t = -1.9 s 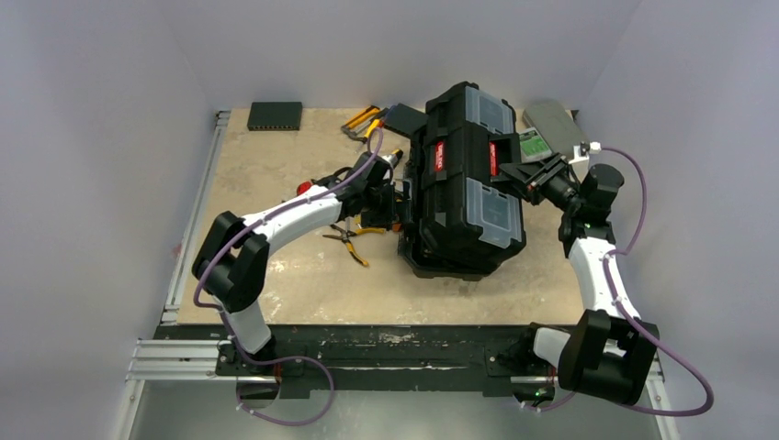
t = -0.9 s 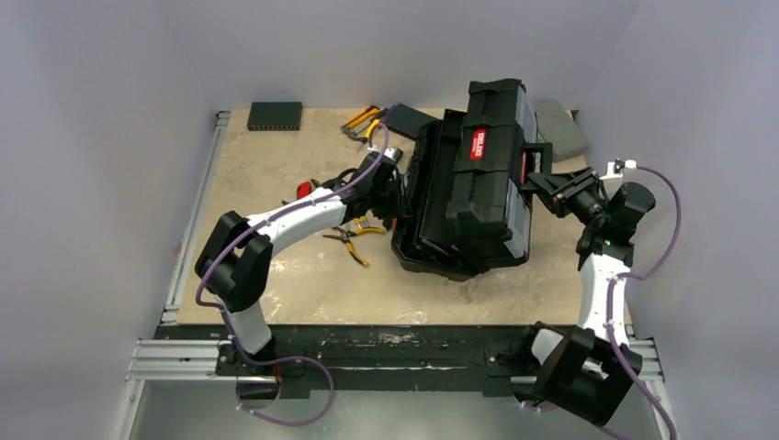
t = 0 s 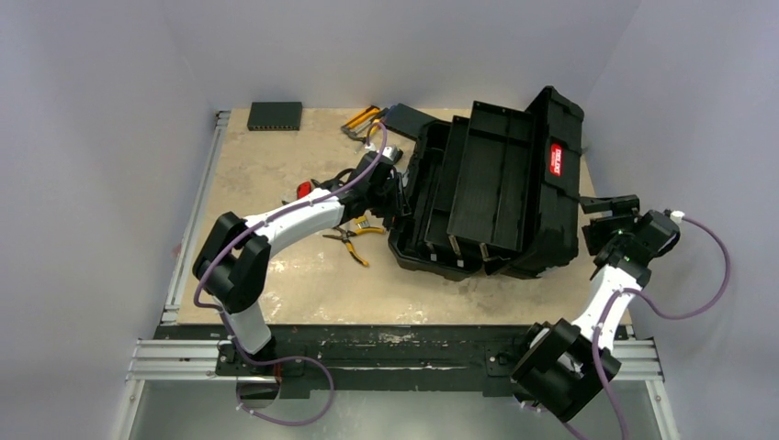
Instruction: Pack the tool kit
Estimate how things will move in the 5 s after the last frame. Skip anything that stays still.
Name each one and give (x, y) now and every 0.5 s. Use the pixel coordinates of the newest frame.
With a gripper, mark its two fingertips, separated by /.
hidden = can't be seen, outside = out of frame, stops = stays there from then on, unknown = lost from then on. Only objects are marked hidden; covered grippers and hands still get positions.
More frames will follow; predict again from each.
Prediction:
black cantilever toolbox: (488, 187) (492, 192) (493, 196) (493, 199) (494, 202) (496, 204) (502, 206) (511, 208) (527, 211) (528, 212) (535, 238)
adjustable wrench: hidden hidden hidden hidden hidden hidden hidden hidden (413, 175) (413, 175) (420, 159)
left gripper: (405, 215)/(408, 185) (405, 215)/(408, 185) (405, 215)/(408, 186) (406, 216)/(409, 193) (407, 219)/(411, 204) (409, 221)/(413, 206) (414, 226)/(418, 212) (426, 231)/(429, 216) (444, 229)/(447, 214) (444, 233)/(447, 218) (451, 261)/(452, 246)
right gripper: (581, 199)/(583, 224) (611, 203)/(613, 227) (596, 187)/(598, 213) (564, 171)/(568, 199) (530, 167)/(538, 189) (532, 177)/(534, 196) (534, 177)/(533, 194) (537, 177)/(535, 192) (550, 182)/(549, 195) (551, 182)/(550, 196) (556, 205)/(554, 220)

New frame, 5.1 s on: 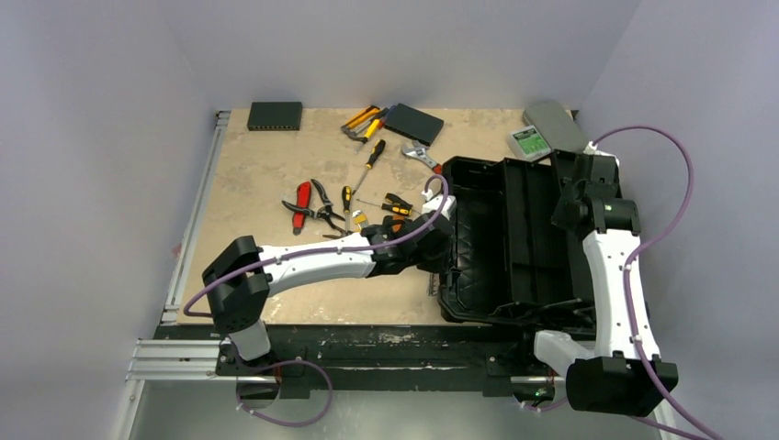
black cantilever toolbox: (536, 242) (534, 237) (528, 213) (527, 214) (525, 217) (522, 214) (511, 207) stops
adjustable wrench: (421, 157) (418, 160) (406, 170) (405, 179) stops
left gripper: (452, 265)/(453, 250) (450, 265)/(451, 250) (443, 239)/(442, 223) (446, 244)/(445, 229) (446, 251)/(444, 236) (440, 249)/(439, 235) (418, 236)/(415, 215) (377, 233)/(374, 201) (343, 254)/(362, 240) (328, 263)/(363, 245) (340, 253)/(361, 241)
right gripper: (556, 209)/(555, 224) (555, 203)/(554, 217) (551, 179)/(549, 192) (549, 178)/(548, 192) (548, 181)/(546, 196) (546, 180)/(544, 196) (536, 172)/(536, 191) (521, 162)/(527, 188) (496, 171)/(501, 201) (460, 197)/(459, 231) (463, 198)/(462, 232)

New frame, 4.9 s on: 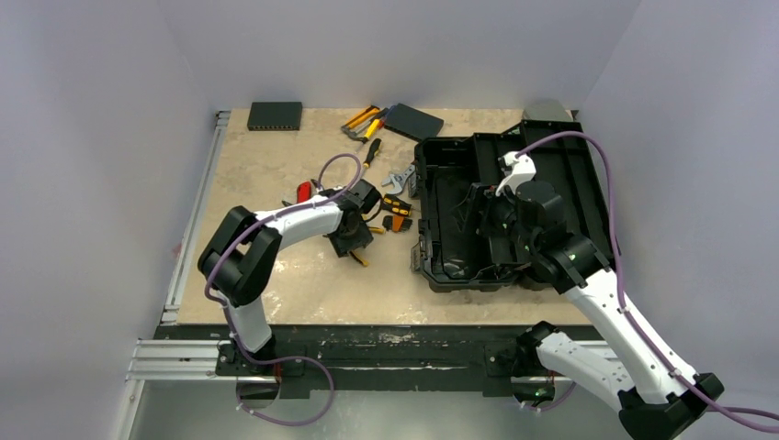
yellow-handled pliers: (353, 241) (327, 237) (318, 230) (364, 214) (426, 201) (447, 213) (453, 231) stops
left gripper: (344, 254)/(368, 241) (321, 250)/(334, 243) (318, 243)/(326, 238) (354, 225)/(362, 221) (406, 210)/(413, 207) (427, 215)/(437, 208) (426, 216)/(452, 186) (369, 196)/(362, 157) (354, 197)/(347, 158) (325, 197)/(354, 195) (325, 200)/(347, 200)
right gripper: (463, 197)/(461, 231) (464, 204)/(465, 235) (461, 205)/(464, 236) (470, 206)/(473, 236) (483, 209)/(486, 238) (496, 210)/(495, 240) (495, 211)/(493, 241) (493, 214)/(491, 243) (491, 215)/(489, 244) (481, 215)/(479, 245) (480, 216)/(477, 248)

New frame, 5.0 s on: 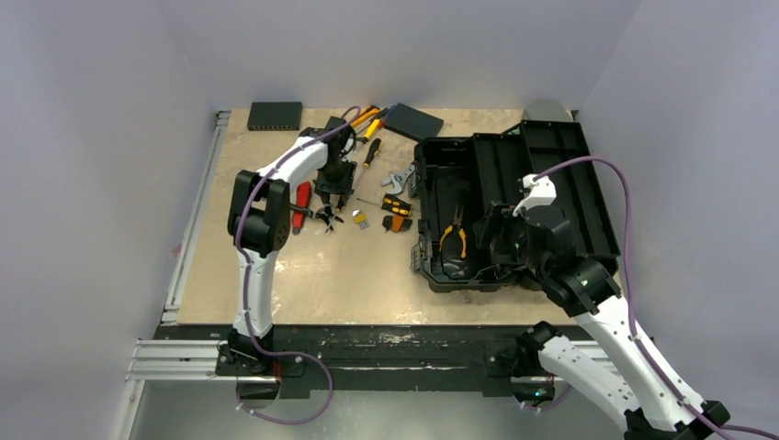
slim yellow-black screwdriver: (337, 208) (335, 208) (334, 209) (346, 210) (428, 191) (484, 170) (505, 169) (522, 184) (527, 186) stops
left gripper: (325, 201)/(347, 201) (329, 203)/(341, 203) (332, 206)/(341, 206) (347, 204)/(352, 203) (434, 189)/(431, 181) (490, 168)/(487, 160) (510, 167)/(508, 160) (516, 165)/(488, 131) (451, 159)/(429, 124) (385, 166)/(377, 134) (317, 200)/(339, 176)
right gripper: (480, 216)/(477, 248) (484, 231)/(487, 261) (483, 231)/(486, 260) (489, 229)/(490, 259) (518, 216)/(516, 246) (529, 217)/(527, 246) (532, 218)/(530, 248) (532, 221)/(529, 249) (530, 223)/(529, 251) (528, 224)/(527, 252) (524, 225)/(522, 252)

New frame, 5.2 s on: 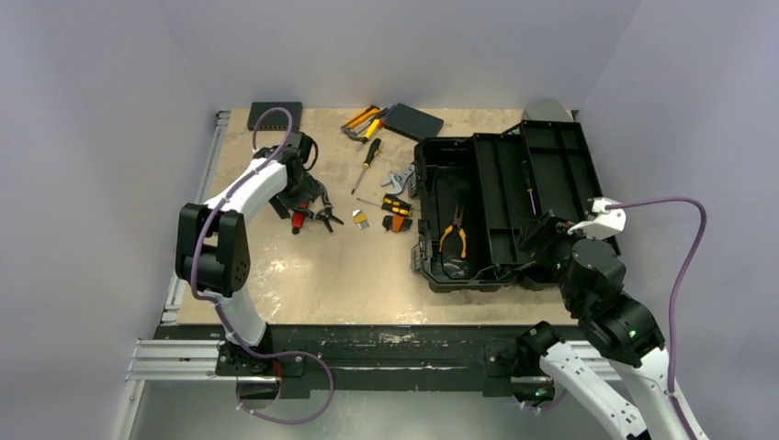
black-handled wire strippers: (316, 207) (316, 207) (316, 207) (322, 208) (354, 197) (399, 203) (443, 209) (454, 216) stops
left gripper: (285, 216)/(321, 197) (279, 210)/(302, 194) (284, 211)/(297, 201) (293, 204)/(299, 198) (327, 185)/(333, 177) (373, 185)/(382, 175) (419, 186)/(431, 173) (415, 174)/(420, 152) (372, 180)/(383, 157) (351, 197)/(381, 186) (365, 205)/(389, 194)
right gripper: (522, 225)/(520, 252) (519, 225)/(517, 252) (519, 225)/(517, 252) (519, 225)/(517, 252) (517, 225)/(516, 252) (510, 224)/(509, 252) (503, 224)/(502, 253) stops

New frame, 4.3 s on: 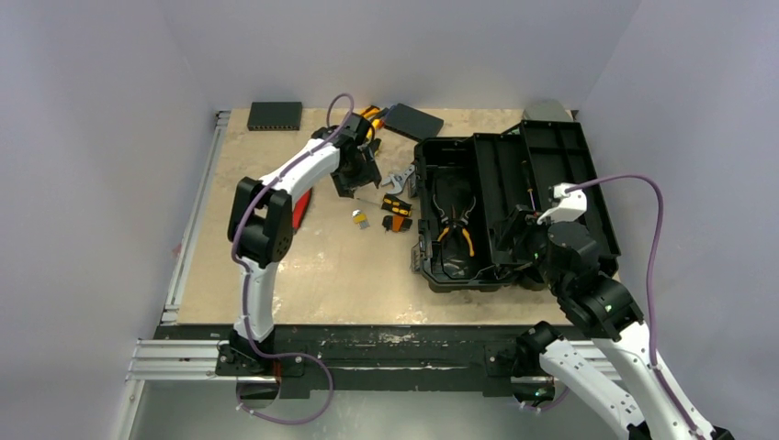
yellow-black striped screwdriver: (387, 207) (387, 207) (387, 207) (395, 205) (404, 203) (414, 201) (429, 187) (469, 172) hidden hidden hidden
hex key set in orange holder: (397, 224) (397, 224) (397, 224) (394, 228) (390, 233) (387, 238) stops
left gripper: (346, 194)/(379, 184) (360, 203)/(386, 191) (375, 211)/(394, 199) (389, 210)/(401, 198) (401, 206)/(408, 196) (414, 202)/(416, 193) (435, 199)/(434, 191) (440, 199)/(412, 164) (416, 211)/(385, 167) (395, 233)/(369, 188) (378, 238)/(354, 194)
right gripper: (500, 222)/(499, 252) (500, 223)/(498, 252) (499, 224)/(498, 253) (484, 219)/(482, 248) (465, 213)/(462, 243) (445, 207)/(442, 237) (440, 205)/(439, 224) (467, 193)/(466, 206) (509, 182)/(504, 189) (531, 168)/(522, 174) (536, 162)/(525, 175)

